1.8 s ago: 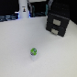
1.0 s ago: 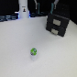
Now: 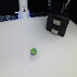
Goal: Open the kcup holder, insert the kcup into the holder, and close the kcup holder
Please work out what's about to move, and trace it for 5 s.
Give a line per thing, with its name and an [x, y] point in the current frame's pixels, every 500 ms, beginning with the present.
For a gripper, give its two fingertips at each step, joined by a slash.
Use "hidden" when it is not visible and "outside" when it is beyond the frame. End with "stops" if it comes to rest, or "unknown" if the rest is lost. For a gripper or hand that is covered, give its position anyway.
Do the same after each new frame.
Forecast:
black k-cup holder drawer with silver handle: [58, 19] [58, 19] [58, 19] [58, 19] [58, 19] [58, 19] [58, 20] [58, 21] [57, 23] [57, 25] [56, 27]
robot gripper with teal finger pads: [50, 10]/[62, 12] [52, 13]/[63, 16] [54, 17]/[64, 20] [53, 21]/[63, 25] [52, 23]/[61, 26] [53, 23]/[61, 26] [53, 24]/[60, 26] [52, 26]/[60, 28] [51, 28]/[59, 31] [50, 32]/[59, 35] [49, 35]/[58, 39]

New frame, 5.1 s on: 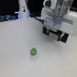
black k-cup holder drawer with silver handle: [56, 28] [55, 30] stops
robot gripper with teal finger pads: [49, 36]/[58, 40] [47, 39]/[57, 44] [44, 39]/[56, 48] [38, 41]/[48, 54] [33, 44]/[40, 59] [30, 46]/[35, 63] [31, 46]/[35, 63] [32, 46]/[37, 62] [32, 46]/[36, 61] [31, 47]/[35, 62] [31, 48]/[34, 63]

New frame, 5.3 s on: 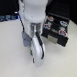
white k-cup with green lid: [34, 54] [34, 54] [39, 48] [46, 36] [51, 29] [56, 21] [59, 17] [58, 19] [58, 19] [59, 18] [59, 18]
robot gripper with teal finger pads: [31, 48]/[34, 62] [32, 50]/[34, 58] [36, 42]/[39, 51] [43, 30]/[48, 38] [48, 24]/[54, 28] [53, 17]/[60, 19] [56, 13]/[64, 15] [55, 15]/[63, 17] [55, 15]/[63, 17] [56, 14]/[64, 16] [57, 14]/[64, 16]

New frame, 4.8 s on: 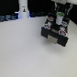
white k-cup with green lid: [60, 18] [59, 19] [58, 21] [57, 22] [57, 25] [56, 26] [56, 26] [56, 26] [56, 26] hidden hidden
robot gripper with teal finger pads: [57, 14]/[65, 16] [56, 15]/[64, 17] [55, 17]/[62, 19] [54, 18]/[61, 21] [54, 21]/[60, 24] [53, 22]/[63, 25] [52, 21]/[66, 26] [52, 21]/[67, 25] [50, 28]/[66, 34] [50, 35]/[66, 43] [50, 38]/[65, 44]

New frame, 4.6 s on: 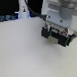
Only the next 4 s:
black k-cup holder drawer with silver handle: [56, 31] [56, 30] [56, 29] [56, 27] [57, 25] [57, 22] [58, 21] [58, 20] [58, 19]
robot gripper with teal finger pads: [50, 37]/[66, 45] [50, 38]/[65, 44] [51, 40]/[64, 43] [53, 38]/[66, 39] [58, 34]/[69, 34] [60, 29]/[70, 29] [62, 26]/[70, 26] [63, 24]/[71, 23] [64, 23]/[72, 21]

